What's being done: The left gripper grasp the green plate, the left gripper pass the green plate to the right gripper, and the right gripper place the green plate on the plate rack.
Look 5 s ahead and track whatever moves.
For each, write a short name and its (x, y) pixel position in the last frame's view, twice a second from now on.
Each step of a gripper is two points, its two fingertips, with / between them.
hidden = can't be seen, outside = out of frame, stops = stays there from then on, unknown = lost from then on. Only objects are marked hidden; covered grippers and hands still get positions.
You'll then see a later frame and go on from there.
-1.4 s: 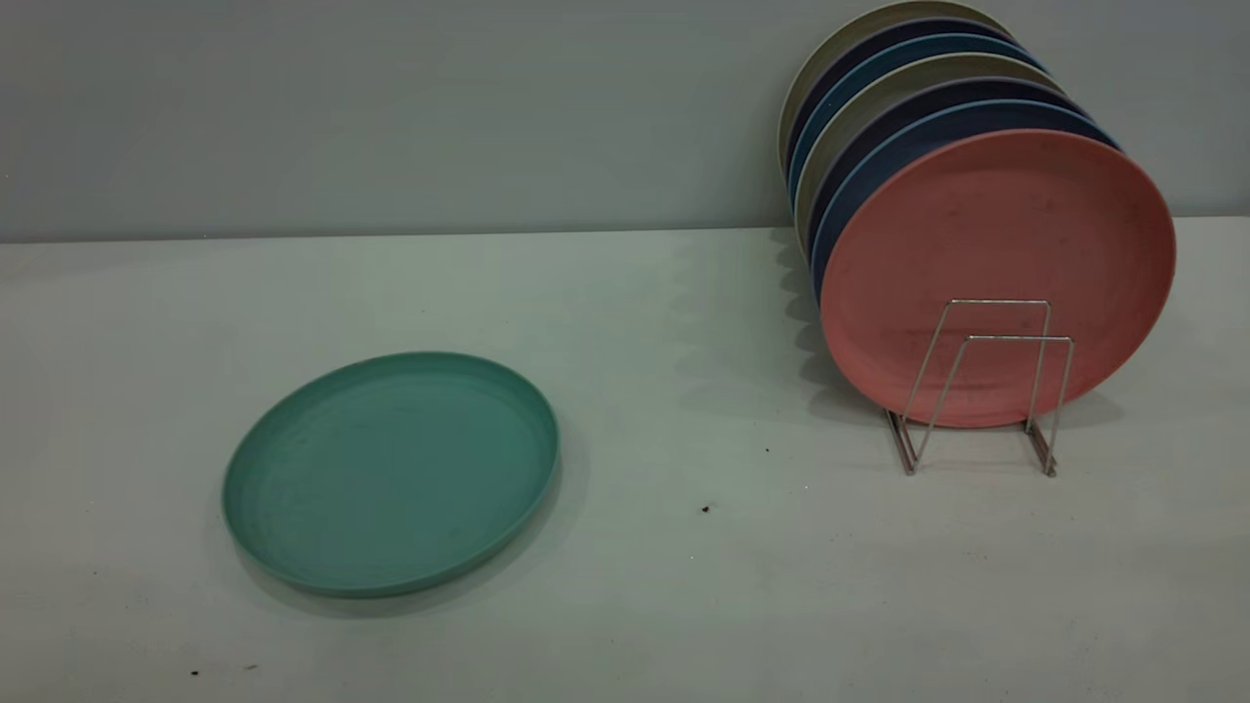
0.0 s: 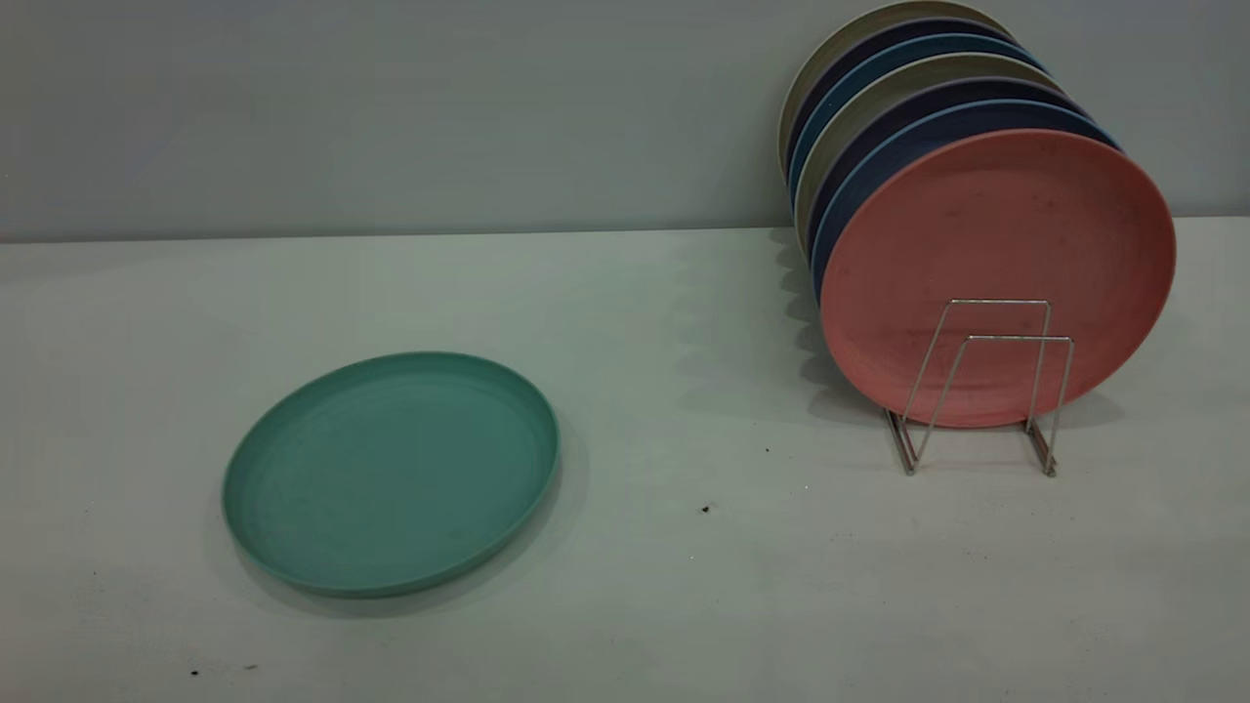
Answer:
green plate: (391, 473) (391, 473) (391, 473) (391, 473) (391, 473) (391, 473) (392, 473) (399, 469) (422, 435) (445, 402) (467, 373)
robot's left gripper: outside outside outside outside (63, 359)/(154, 350) (176, 450)/(250, 435) (227, 490)/(294, 470) (263, 496)/(309, 479) (287, 487)/(290, 486) (308, 349)/(310, 349) (353, 342)/(354, 341)
robot's right gripper: outside outside outside outside (842, 309)/(911, 300) (810, 322)/(878, 314) (814, 308)/(884, 299) (812, 315)/(882, 307) (808, 322)/(878, 317) (733, 313)/(800, 315) (593, 305)/(650, 322)

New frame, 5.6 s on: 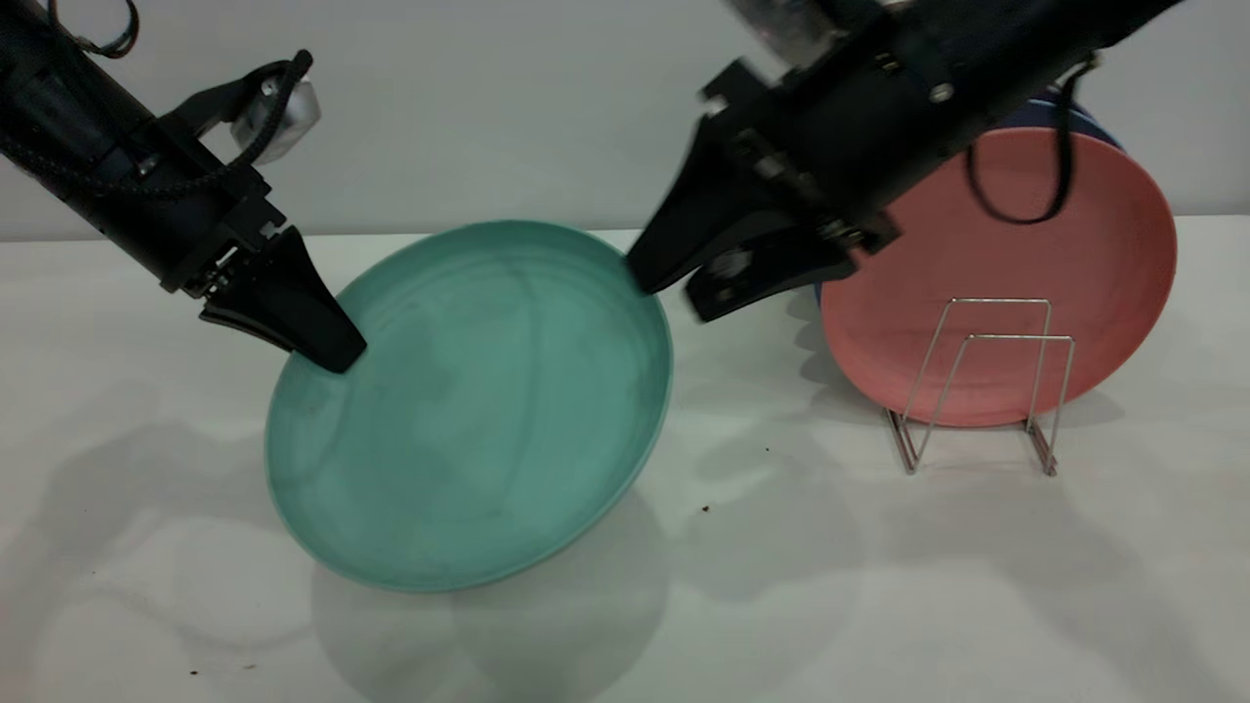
green plate: (469, 404) (513, 387) (563, 383) (567, 367) (618, 399) (778, 318) (956, 188) (1042, 137) (1033, 148) (1017, 165) (1011, 211)
robot's left gripper: (352, 360)/(353, 360) (389, 345)/(390, 345) (445, 337)/(447, 336) (448, 327)/(466, 320) (405, 266)/(439, 241) (274, 81)/(302, 55) (258, 100)/(289, 76) stops
robot's right gripper: (640, 275)/(691, 303) (659, 299)/(709, 329) (659, 295)/(694, 318) (685, 319)/(696, 326) (734, 349)/(743, 352) (806, 226)/(807, 220) (998, 45)/(995, 32) (1114, 24)/(1114, 11) (1077, 16)/(1077, 4) (1067, 79)/(1067, 67) (1064, 94)/(1064, 80)

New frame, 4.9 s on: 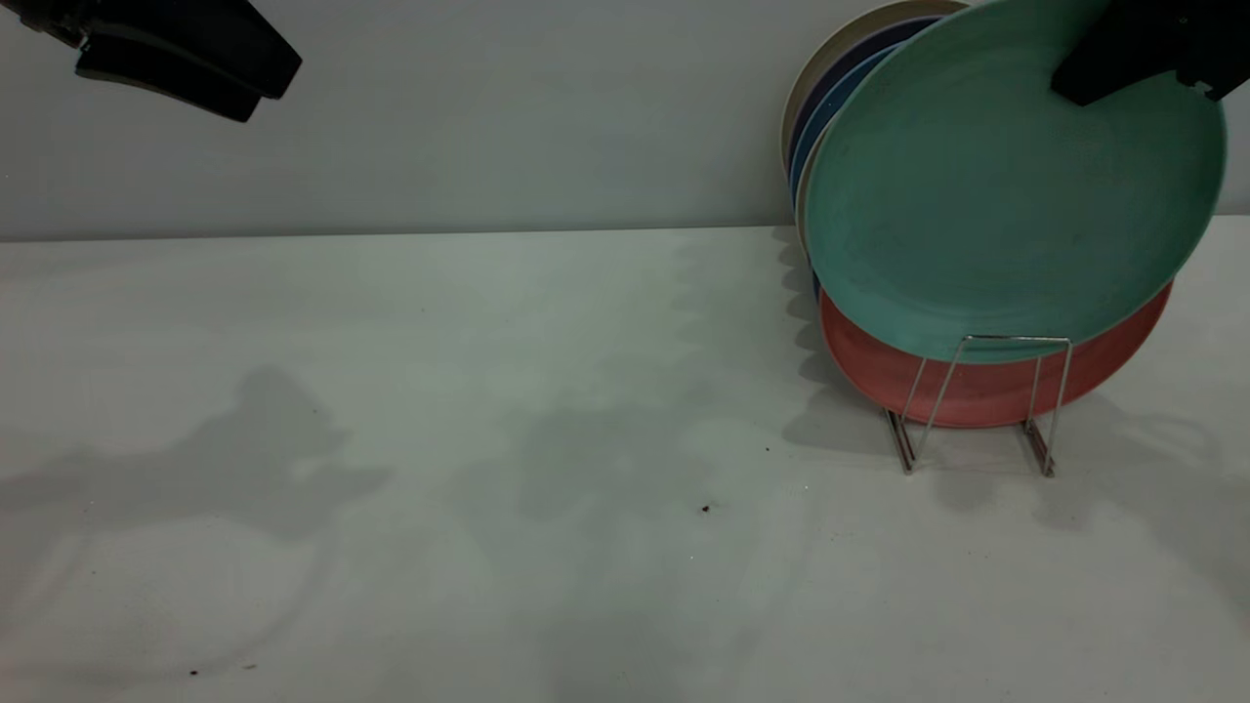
green plate: (1014, 178) (1004, 311) (1011, 311) stops
robot's left gripper: (257, 100)/(288, 77) (254, 104)/(285, 81) (235, 87)/(271, 57) outside outside outside outside outside outside outside outside
robot's right gripper: (1064, 89)/(1065, 77) (1061, 130)/(1062, 85) (1110, 19)/outside outside outside outside outside outside outside outside outside

